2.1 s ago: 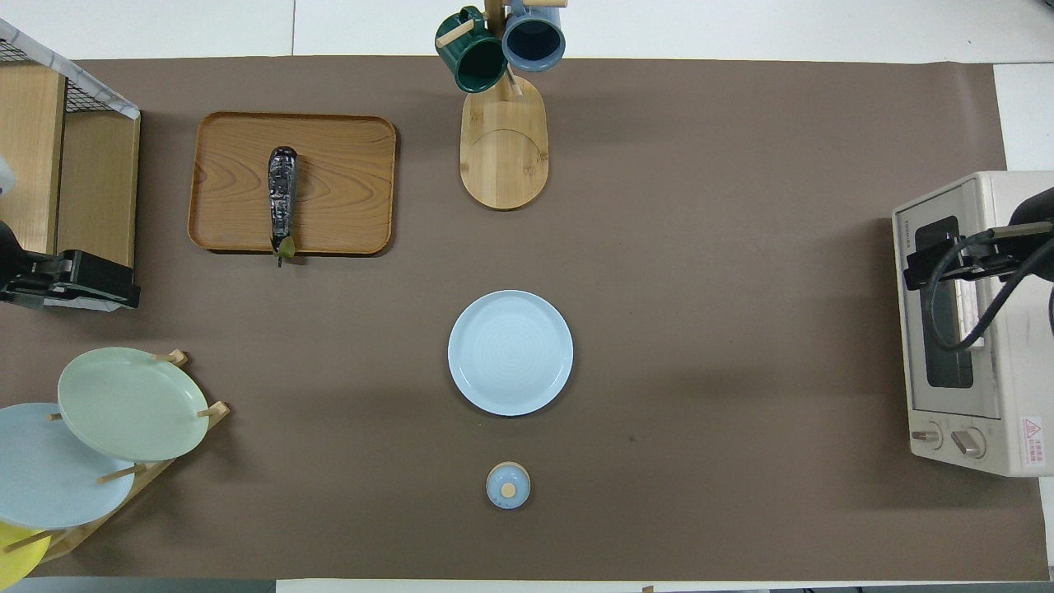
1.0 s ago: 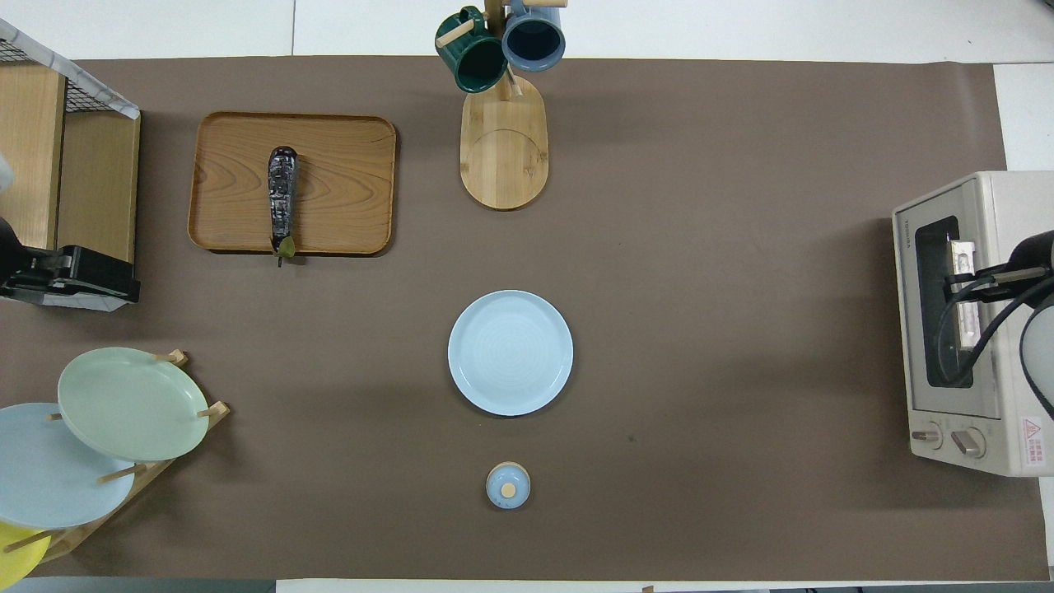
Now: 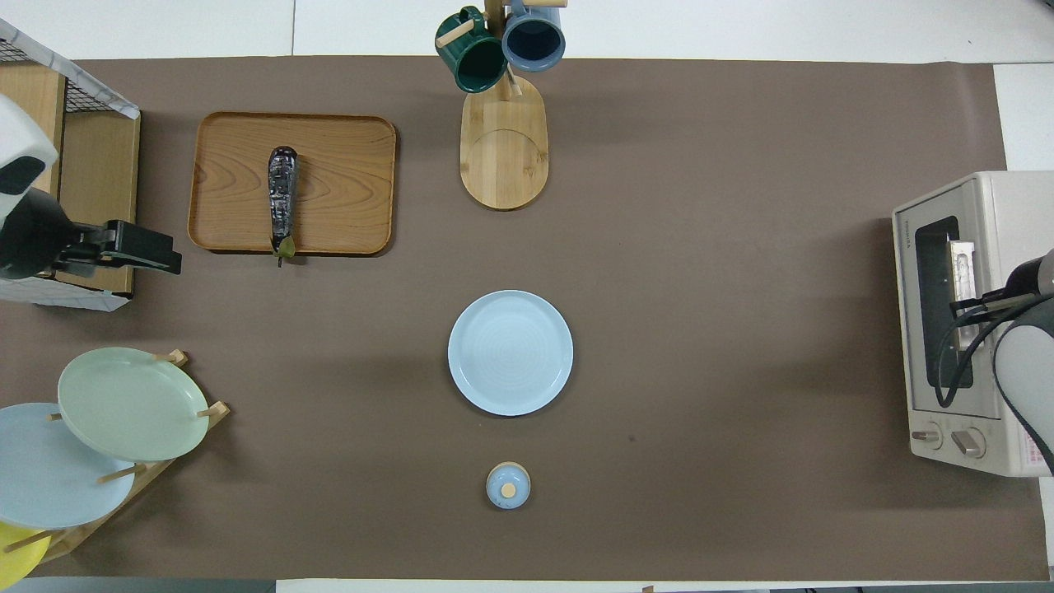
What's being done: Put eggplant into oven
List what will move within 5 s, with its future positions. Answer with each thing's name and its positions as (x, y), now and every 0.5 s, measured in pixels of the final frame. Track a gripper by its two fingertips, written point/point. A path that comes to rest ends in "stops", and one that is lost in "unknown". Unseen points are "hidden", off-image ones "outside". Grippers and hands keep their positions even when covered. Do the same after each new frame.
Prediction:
dark purple eggplant: (282, 203) (282, 203) (282, 203) (282, 203) (282, 203) (280, 202) (276, 211) (316, 254) (456, 349) (530, 397) (524, 384)
oven door with glass window: (945, 300) (905, 301) (862, 306) (856, 309) stops
robot's left gripper: (170, 261)/(89, 265) (237, 218)/(171, 223) (284, 193)/(226, 198) (301, 194)/(246, 193) (303, 203)/(252, 201) (290, 203)/(269, 202) (279, 201)/(259, 201) (325, 247)/(302, 251) (480, 343)/(458, 347) (537, 389)/(518, 391) (535, 374)/(498, 377)
robot's right gripper: (968, 315)/(967, 315) (895, 316)/(894, 317) (804, 312)/(803, 312) (790, 314)/(789, 315) (759, 323)/(759, 323) (757, 324)/(757, 324) (756, 324)/(756, 324) (749, 325)/(747, 325) (750, 323)/(726, 326) stops

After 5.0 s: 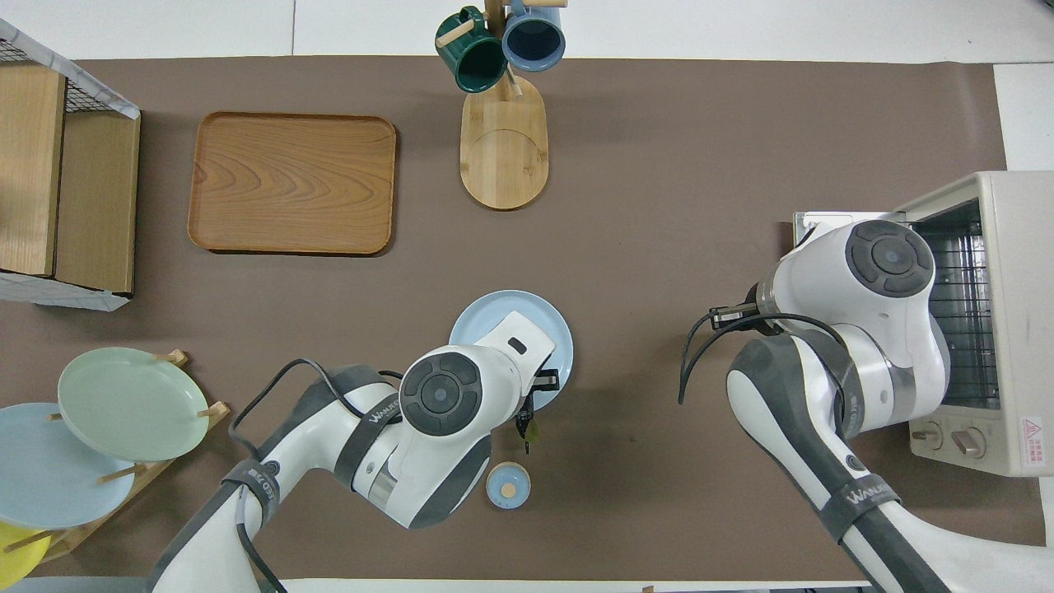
dark purple eggplant: (524, 384) (521, 381) hidden (520, 381) (520, 381) (530, 376) (580, 357) (718, 313) hidden hidden hidden
light blue plate: (511, 351) (511, 351) (511, 351) (511, 351) (511, 351) (518, 349) (564, 337) (697, 301) hidden (927, 294) (934, 306)
robot's left gripper: (536, 376)/(502, 379) (453, 310)/(388, 316) (259, 260)/(192, 264) (187, 262)/(111, 266) (159, 285)/(76, 288) (125, 292)/(34, 294) (148, 291)/(60, 292) (145, 287)/(57, 288) (144, 283)/(56, 284) (140, 283)/(52, 284) (130, 282)/(41, 286)
robot's right gripper: (751, 323)/(726, 326) (714, 322)/(678, 328) (516, 367)/(484, 374) (466, 341)/(442, 347) (469, 353)/(445, 360) (457, 364)/(456, 365) (483, 350)/(481, 351) (658, 311)/(656, 311) (810, 298)/(808, 299) (890, 320)/(888, 321) (886, 330)/(884, 330)

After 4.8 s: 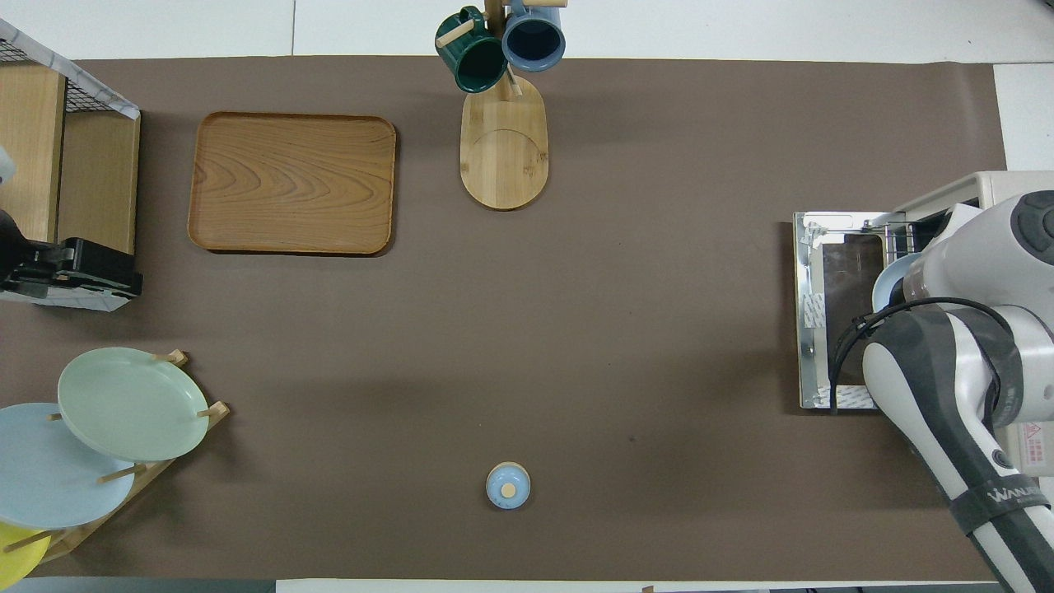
light blue plate: (932, 306) (938, 304) hidden (963, 310) (963, 310) (963, 310) hidden hidden (963, 310) stops
oven door with glass window: (853, 310) (853, 310) (853, 310) (853, 310) (853, 310) (853, 310) (870, 306) (919, 300) (945, 300) stops
robot's right gripper: (882, 328)/(880, 328) (897, 332)/(888, 336) (887, 320)/(865, 329) (787, 306)/(787, 307) (784, 314)/(783, 314) (788, 314)/(788, 315) (816, 309)/(816, 309) (912, 297)/(911, 297) (975, 298)/(970, 301) (951, 276)/(903, 289) (967, 268)/(883, 282)

